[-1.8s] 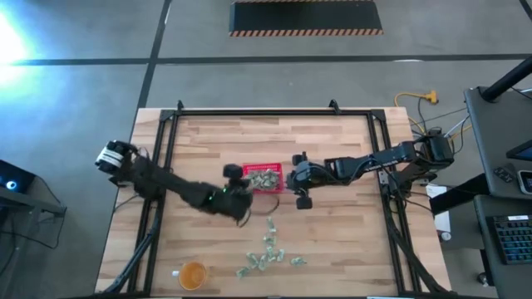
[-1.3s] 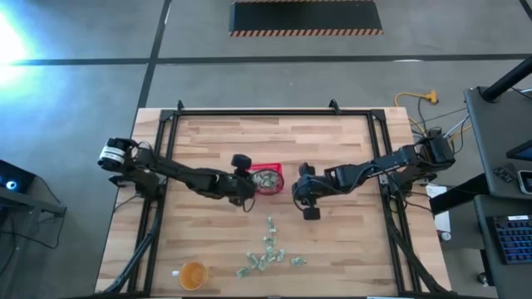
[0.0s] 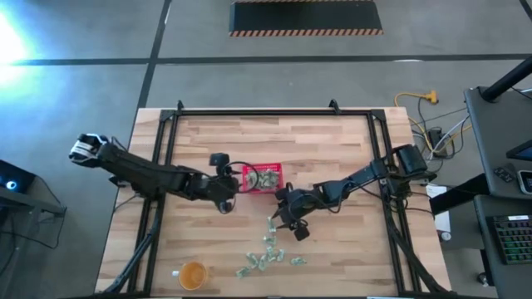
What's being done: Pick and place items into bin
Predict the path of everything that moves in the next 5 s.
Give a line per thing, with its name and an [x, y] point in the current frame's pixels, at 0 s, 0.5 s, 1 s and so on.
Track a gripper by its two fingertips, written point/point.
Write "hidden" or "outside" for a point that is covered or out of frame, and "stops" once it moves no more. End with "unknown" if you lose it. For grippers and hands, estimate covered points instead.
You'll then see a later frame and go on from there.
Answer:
green wrapped candy: [271, 224] [271, 226] [271, 224] hidden hidden hidden hidden hidden [269, 194] [267, 176] [266, 179]
robot's left gripper: [241, 172]/[242, 181] [240, 176]/[240, 185] [240, 176]/[240, 185] [240, 176]/[240, 185] [238, 177]/[239, 186] [237, 178]/[237, 188] [237, 178]/[238, 188] [237, 178]/[238, 188] [237, 178]/[237, 188] [236, 179]/[236, 188] [237, 195]/[236, 204]
robot's right gripper: [276, 227]/[272, 219] [274, 228]/[270, 219] [273, 225]/[269, 216] [290, 217]/[286, 208] [270, 230]/[265, 222] [273, 232]/[269, 225] [274, 224]/[271, 219] [271, 221]/[271, 221] [266, 198]/[266, 198] [269, 177]/[269, 177] [274, 186]/[272, 179]

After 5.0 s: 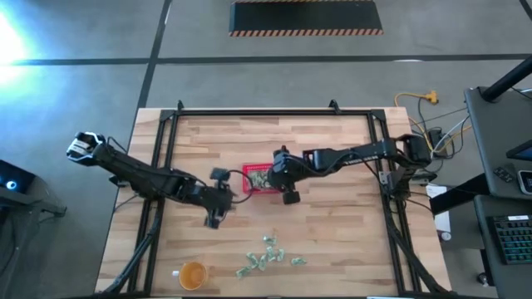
green wrapped candy: [252, 260] [252, 260] [252, 260] [252, 254] [253, 248] [254, 243] [252, 183] [258, 180] stops
robot's left gripper: [237, 195]/[236, 204] [249, 233]/[243, 242] [254, 248]/[247, 255] [256, 252]/[250, 259] [254, 254]/[250, 258] [255, 241]/[255, 241] [252, 179]/[252, 180] [253, 172]/[253, 174] [251, 167]/[251, 176] [239, 161]/[241, 171] [235, 161]/[238, 171]
robot's right gripper: [274, 186]/[272, 179] [285, 204]/[283, 197] [289, 209]/[287, 203] [290, 209]/[289, 204] [292, 209]/[291, 205] [292, 209]/[291, 205] [294, 208]/[293, 205] [293, 210]/[292, 207] [279, 228]/[277, 224] [277, 234]/[274, 227] [276, 241]/[272, 232]

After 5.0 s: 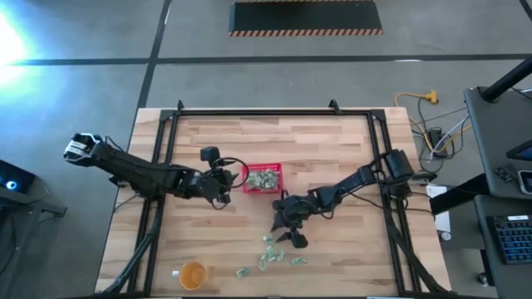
green wrapped candy: [269, 239] [269, 239] [269, 240] [269, 237] [268, 213] [267, 189] [267, 176] stops
robot's left gripper: [235, 161]/[238, 171] [235, 162]/[238, 172] [235, 162]/[238, 172] [235, 162]/[238, 172] [235, 162]/[238, 172] [235, 162]/[238, 172] [236, 165]/[238, 175] [244, 220]/[238, 230] [251, 256]/[243, 264] [252, 267]/[244, 274] [252, 267]/[244, 274]
robot's right gripper: [276, 241]/[272, 232] [275, 242]/[271, 234] [274, 239]/[272, 235] [273, 237]/[273, 237] [271, 204]/[271, 204] [275, 177]/[275, 177] [275, 178]/[276, 172] [278, 191]/[277, 184] [285, 199]/[284, 193] stops

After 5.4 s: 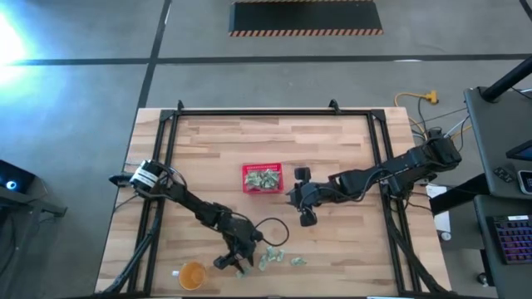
green wrapped candy: [243, 272] [245, 266] [250, 247] [259, 204] [263, 178] stops
green wrapped candy: [298, 262] [298, 262] [298, 262] [298, 262] [298, 262] [298, 262] [298, 262] [297, 262] [294, 260] [290, 241] [283, 210]
robot's left gripper: [252, 267]/[245, 274] [247, 270]/[247, 270] [255, 246]/[255, 247] [261, 185]/[261, 186] [261, 169]/[261, 170] [261, 164]/[262, 173] [261, 163]/[262, 173] [259, 162]/[260, 172] [259, 161]/[260, 172] [259, 161]/[260, 172] [254, 164]/[255, 174]
robot's right gripper: [287, 202]/[287, 196] [288, 201]/[287, 197] [288, 201]/[288, 197] [292, 205]/[291, 201] [301, 234]/[300, 230] [305, 248]/[301, 242] [302, 257]/[298, 250] [298, 265]/[295, 257] [298, 262]/[297, 259] [299, 258]/[299, 258] [286, 208]/[286, 208]

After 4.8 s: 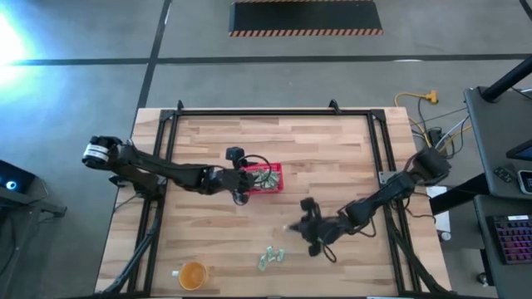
green wrapped candy: [288, 228] [275, 183] [274, 180] stops
green wrapped candy: [263, 262] [263, 262] [263, 262] [263, 262] [263, 262] [263, 262] [264, 262] [265, 259] [264, 240] [260, 201] [259, 182]
robot's left gripper: [257, 163]/[259, 173] [248, 165]/[250, 176] [245, 167]/[246, 178] [256, 221]/[250, 231] [264, 251]/[256, 260] [268, 261]/[259, 268] [269, 261]/[260, 268] [265, 261]/[264, 262] [263, 254]/[263, 254] [265, 195]/[265, 195] [258, 175]/[258, 175]
robot's right gripper: [290, 229]/[290, 229] [279, 184]/[279, 184] [277, 177]/[278, 174] [277, 182]/[278, 173] [297, 189]/[298, 181] [299, 194]/[299, 186] [300, 196]/[300, 189] [300, 195]/[300, 189] [300, 195]/[300, 190] [298, 203]/[298, 197] [292, 234]/[289, 229]

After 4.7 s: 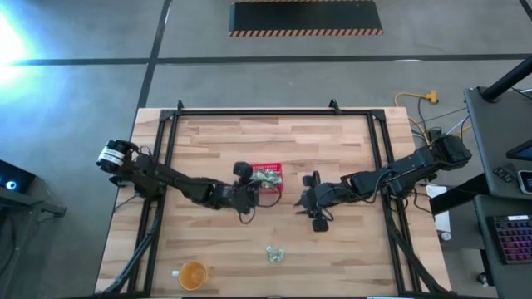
green wrapped candy: [280, 255] [280, 255] [280, 255] [279, 254] [280, 250] [288, 233] [273, 194] [266, 173] stops
robot's left gripper: [262, 181]/[262, 181] [258, 176]/[258, 181] [257, 172]/[258, 183] [250, 172]/[252, 184] [250, 173]/[252, 185] [250, 173]/[251, 186] [246, 175]/[246, 187] [240, 182]/[240, 194] [246, 197]/[243, 209] [263, 232]/[256, 243] [270, 248]/[262, 257]
robot's right gripper: [296, 212]/[295, 206] [287, 240]/[285, 235] [284, 259]/[281, 254] [283, 257]/[279, 249] [282, 252]/[280, 249] [290, 238]/[290, 238] [275, 194]/[275, 194] [267, 173]/[267, 172] [268, 178]/[268, 171] [293, 212]/[291, 205] [303, 230]/[301, 224]

